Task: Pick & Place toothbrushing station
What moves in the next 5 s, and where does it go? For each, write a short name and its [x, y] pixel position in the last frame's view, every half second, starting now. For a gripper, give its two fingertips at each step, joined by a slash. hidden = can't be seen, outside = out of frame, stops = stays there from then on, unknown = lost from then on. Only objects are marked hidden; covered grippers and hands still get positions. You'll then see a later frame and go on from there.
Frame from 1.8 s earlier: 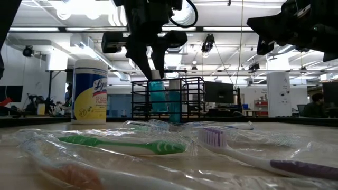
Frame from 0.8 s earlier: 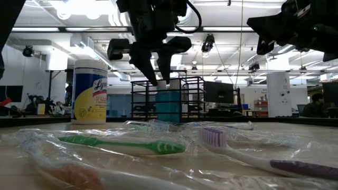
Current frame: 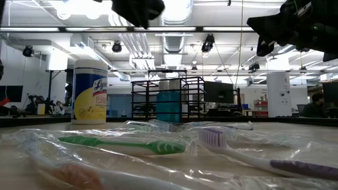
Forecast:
small teal mouthwash bottle: [175, 101] [175, 101] [175, 101] [175, 101] [175, 101] [175, 101] [175, 101] [175, 101] [179, 102] [181, 102] [183, 102]
robot's left gripper: [143, 27]/[136, 26] [122, 4]/[121, 4] [104, 21]/[104, 21] [100, 50]/[100, 50] [109, 79]/[109, 79] [114, 93]/[114, 93] [125, 94]/[125, 94] [130, 99]/[130, 99] [133, 97]/[133, 97] [135, 99]/[135, 99] [138, 102]/[138, 102]
robot's right gripper: [247, 21]/[247, 22] [247, 21]/[247, 22] [233, 17]/[233, 18] [209, 19]/[209, 19] [208, 33]/[207, 33] [187, 70]/[187, 70] [195, 89]/[195, 89] [198, 94]/[198, 94] [202, 97]/[202, 97] [206, 99]/[206, 99] [207, 101]/[207, 101]

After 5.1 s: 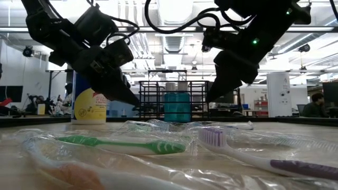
small teal mouthwash bottle: [171, 102] [171, 102] [171, 102] [171, 102] [171, 102] [170, 102] [167, 102] [165, 102] stops
robot's left gripper: [139, 101]/[139, 100] [135, 86]/[134, 86] [128, 83]/[127, 83] [129, 88]/[129, 88] [131, 89]/[131, 89] [134, 86]/[134, 86] [135, 85]/[135, 85] [132, 89]/[132, 89] [124, 81]/[124, 81] [88, 10]/[88, 10] [86, 37]/[84, 35]
robot's right gripper: [207, 101]/[207, 101] [206, 97]/[206, 97] [216, 73]/[216, 73] [231, 93]/[231, 93] [214, 94]/[214, 94] [207, 90]/[207, 90] [203, 96]/[203, 96] [213, 92]/[213, 92] [231, 78]/[231, 78] outside/[242, 2] [260, 12]/[253, 19]

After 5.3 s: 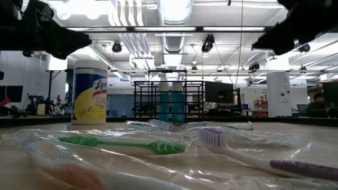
robot's left gripper: [90, 46]/[88, 43] [90, 44]/[88, 40] [90, 49]/[87, 46] [90, 49]/[87, 46] [90, 45]/[87, 41] [90, 36]/[89, 31] [109, 14]/[108, 7] outside outside outside outside
robot's right gripper: [259, 40]/[253, 46] [261, 82]/[254, 84] [251, 115]/[239, 116] [261, 137]/[249, 137] [265, 131]/[265, 132] [244, 56]/[243, 57] outside outside outside/[167, 0] [167, 2]/[167, 3] [167, 2]/[166, 3]

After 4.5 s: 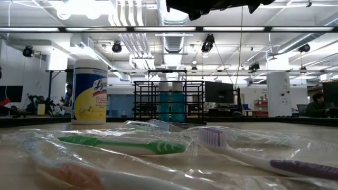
blue and white toothbrush: hidden hidden hidden [114, 1] [128, 21] [137, 33] [143, 52] [147, 67] [149, 77] [149, 81] [150, 81]
robot's left gripper: outside outside outside outside [128, 14]/[128, 13] [141, 27]/[141, 26] [147, 49]/[147, 49] [152, 66]/[151, 66] [154, 78]/[153, 78] [154, 79]/[153, 79] [155, 75]/[151, 72]
robot's right gripper: [167, 2]/[167, 3] [167, 2]/[166, 3] outside outside outside [268, 4]/[267, 4] [265, 12]/[265, 13] stops

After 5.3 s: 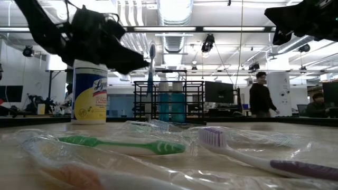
robot's left gripper: [148, 62]/[142, 56] [108, 23]/[106, 21] [92, 38]/[92, 38] [88, 47]/[87, 47] [87, 24]/[87, 23] [89, 16]/[87, 15] [61, 55]/[45, 49] [26, 92]/outside [16, 104]/outside [15, 79]/outside outside
robot's right gripper: [265, 12]/[265, 12] [263, 13]/[263, 13] [262, 21]/[262, 21] [264, 22]/[264, 22] [263, 25]/[262, 26] [262, 37]/[262, 37] [261, 39]/[261, 39] [260, 43]/[259, 43] [259, 39]/[258, 39] [257, 40]/[257, 40] [256, 44]/[256, 44]

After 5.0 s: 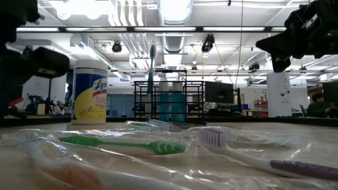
wrapped pale toothbrush: [57, 135] [57, 135] [58, 130] [57, 114] [55, 98] [115, 22] hidden hidden hidden [158, 6] [160, 7]
wrapped green toothbrush: [107, 144] [107, 144] [108, 143] [112, 143] [116, 142] stops
wrapped orange toothbrush: [100, 173] [100, 173] [107, 173] [127, 172] [148, 170] stops
robot's left gripper: outside outside [14, 139]/outside outside [33, 91]/[26, 91] [86, 33]/[83, 34] outside outside outside outside outside
robot's right gripper: [256, 44]/[256, 44] [255, 47]/[255, 47] [255, 50]/[255, 50] [255, 49]/[255, 49] [254, 32]/[254, 32] [234, 7]/[229, 17] outside outside/[137, 4] outside outside outside

